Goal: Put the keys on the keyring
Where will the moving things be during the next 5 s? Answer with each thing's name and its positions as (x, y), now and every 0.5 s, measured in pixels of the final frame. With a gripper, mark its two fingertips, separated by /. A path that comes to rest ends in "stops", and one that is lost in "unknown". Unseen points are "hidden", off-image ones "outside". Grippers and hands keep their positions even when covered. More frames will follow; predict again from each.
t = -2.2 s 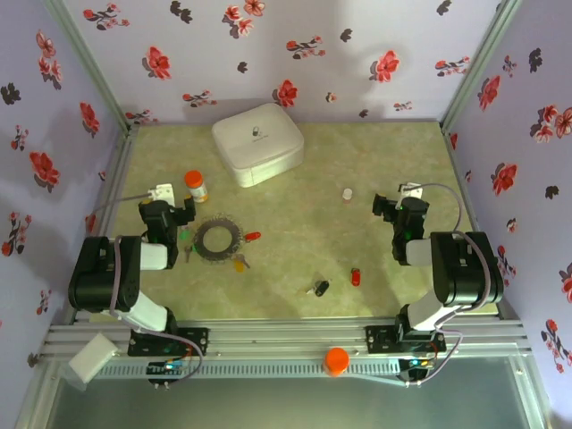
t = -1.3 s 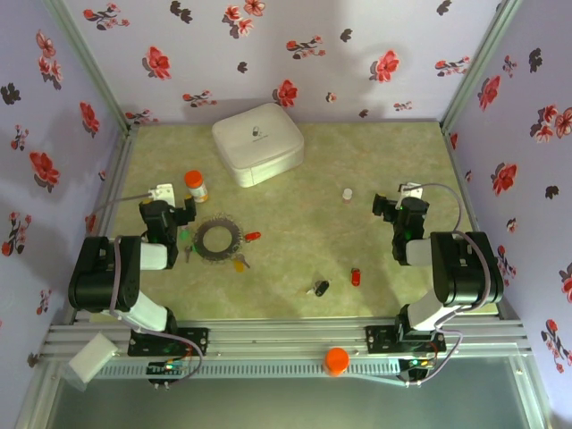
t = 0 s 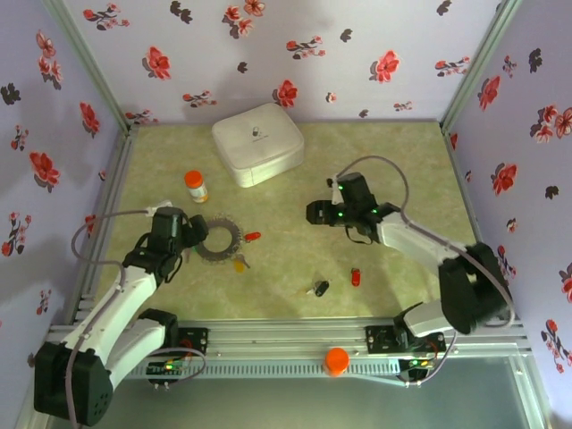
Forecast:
large metal keyring with tagged keys: (217, 239) (217, 239) (217, 239) (217, 239) (235, 237) (252, 236) (271, 237) (268, 240) (273, 250) (277, 253) (269, 250)
robot's left gripper: (171, 233)/(198, 222) (170, 250)/(194, 235) (172, 255)/(195, 240) (171, 256)/(194, 241) (172, 257)/(195, 242) (190, 233)/(211, 225) (221, 207)/(235, 213) (252, 220)/(255, 227) (266, 233)/(268, 240) (269, 236)/(270, 242) (270, 238)/(270, 238)
robot's right gripper: (310, 212)/(328, 212) (255, 222)/(268, 217) (235, 222)/(246, 217) (231, 226)/(239, 223) (243, 229)/(243, 228) (262, 224)/(262, 223) (269, 215)/(269, 215) (270, 226)/(270, 226) (270, 230)/(270, 230) (268, 236)/(268, 235) (271, 240)/(272, 227)

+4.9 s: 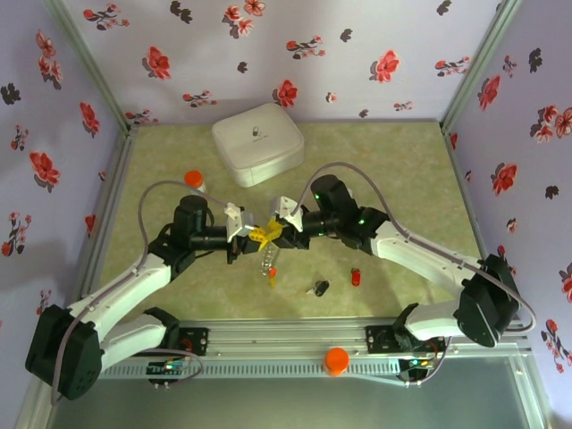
large metal keyring with tagged keys: (269, 250) (270, 249) (273, 251) (275, 252) (274, 253) (272, 254) (260, 239) (249, 227) (241, 230) (235, 245) (247, 254)
robot's left gripper: (270, 238)/(270, 239) (270, 236)/(270, 237) (271, 237)/(271, 238) (271, 239)/(271, 240) (271, 240)/(271, 241) (271, 239)/(271, 241) (270, 236)/(270, 236) (240, 210)/(240, 210) (236, 218)/(236, 217) (233, 238)/(233, 237) (237, 242)/(237, 242)
robot's right gripper: (267, 238)/(268, 230) (283, 242)/(284, 231) (275, 238)/(276, 233) (274, 241)/(275, 234) (274, 238)/(274, 238) (275, 240)/(275, 239) (273, 243)/(275, 231) (264, 252)/(266, 242) (239, 248)/(244, 238) stops

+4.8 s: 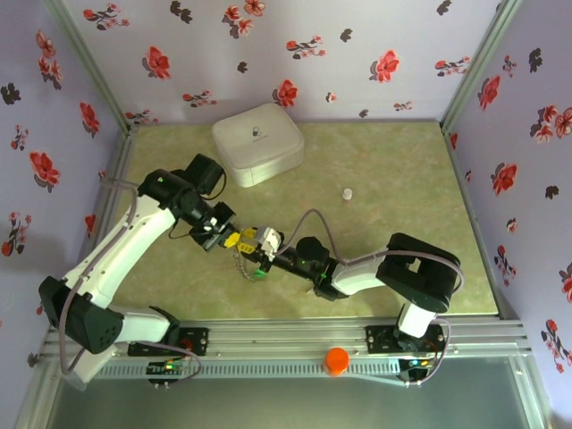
large metal keyring with tagged keys: (249, 253) (243, 256) (238, 260) (253, 248) (262, 250) (269, 257) (272, 256) (272, 254) (274, 252) (272, 251) (268, 233)
robot's left gripper: (236, 241)/(236, 240) (238, 244)/(238, 243) (225, 248)/(239, 226) (212, 203)/(231, 208) (247, 225)/(252, 238) (264, 235)/(265, 247) (268, 241)/(268, 241) (271, 236)/(271, 236) (272, 236)/(272, 236) (271, 235)/(271, 235) (266, 219)/(266, 220)
robot's right gripper: (238, 242)/(242, 235) (235, 247)/(238, 239) (239, 244)/(240, 244) (258, 234)/(258, 234) (270, 239)/(270, 238) (270, 241)/(270, 241) (271, 243)/(271, 239) (281, 248)/(282, 237) (276, 239)/(277, 232) (281, 236)/(283, 227) (279, 255)/(282, 245)

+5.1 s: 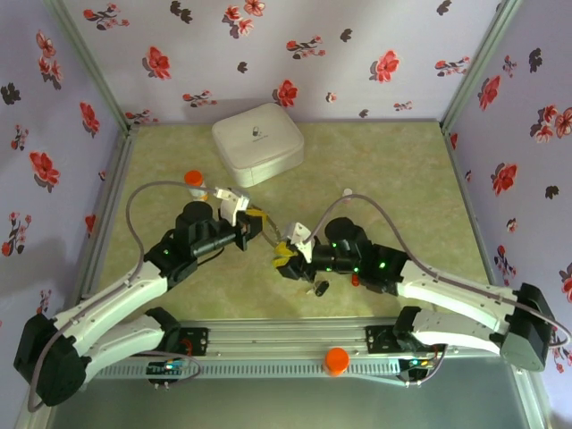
large metal keyring with tagged keys: (267, 229) (265, 217) (264, 213) (263, 213) (263, 211) (261, 209) (260, 209) (259, 210) (261, 213) (270, 224) (276, 231)
robot's left gripper: (266, 215)/(266, 215) (259, 205)/(259, 205) (256, 208)/(257, 208) (257, 209)/(258, 208) (258, 204)/(259, 204) (258, 202)/(259, 201) (259, 201)/(259, 200) (258, 203)/(258, 203) (257, 205)/(258, 202) (233, 212)/(246, 200) (230, 202)/(244, 208)
robot's right gripper: (273, 262)/(276, 252) (262, 247)/(268, 239) (263, 223)/(272, 217) (272, 207)/(279, 205) (278, 214)/(285, 213) (269, 205)/(275, 206) (269, 197)/(272, 199) (271, 195)/(272, 196) (271, 198)/(271, 198) (268, 201)/(268, 201) (276, 209)/(276, 209)

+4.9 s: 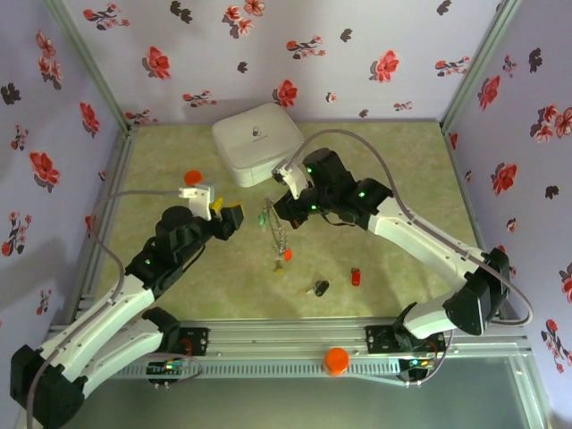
large metal keyring with tagged keys: (276, 229) (277, 239) (274, 241) (275, 244) (278, 250) (277, 251) (275, 246) (273, 241) (278, 245) (280, 254) (277, 257)
robot's left gripper: (223, 199)/(241, 203) (263, 219)/(267, 228) (270, 225)/(272, 234) (273, 229)/(274, 236) (273, 232)/(273, 232) (271, 233)/(271, 233) (271, 230)/(271, 230) (271, 229)/(271, 229) (266, 224)/(269, 236) (272, 233)/(273, 242) (275, 238)/(275, 245)
robot's right gripper: (274, 207)/(275, 207) (279, 222)/(279, 222) (276, 229)/(276, 229) (272, 230)/(272, 230) (271, 231)/(271, 229) (284, 234)/(286, 221) (277, 227)/(279, 217) (273, 227)/(273, 226) (277, 228)/(277, 228) (278, 239)/(278, 238) (277, 242)/(277, 242)

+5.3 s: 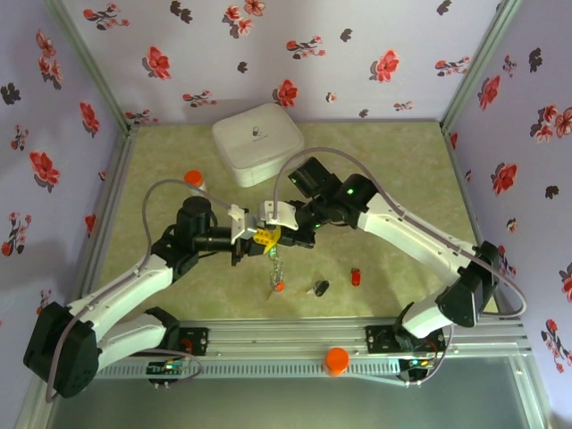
robot's left gripper: (276, 242)/(276, 242) (275, 238)/(275, 239) (275, 232)/(275, 233) (272, 226)/(274, 239) (273, 241)/(275, 252) (276, 241)/(277, 248) (276, 241)/(277, 249) (277, 243)/(277, 247) (276, 244)/(276, 244) (273, 239)/(273, 239) (275, 235)/(275, 236)
robot's right gripper: (276, 241)/(275, 239) (285, 245)/(285, 236) (276, 234)/(277, 229) (278, 232)/(278, 231) (281, 240)/(281, 240) (280, 244)/(280, 244) (281, 241)/(281, 241) (279, 243)/(279, 243) (280, 243)/(279, 234) (286, 240)/(287, 228) (280, 235)/(280, 227)

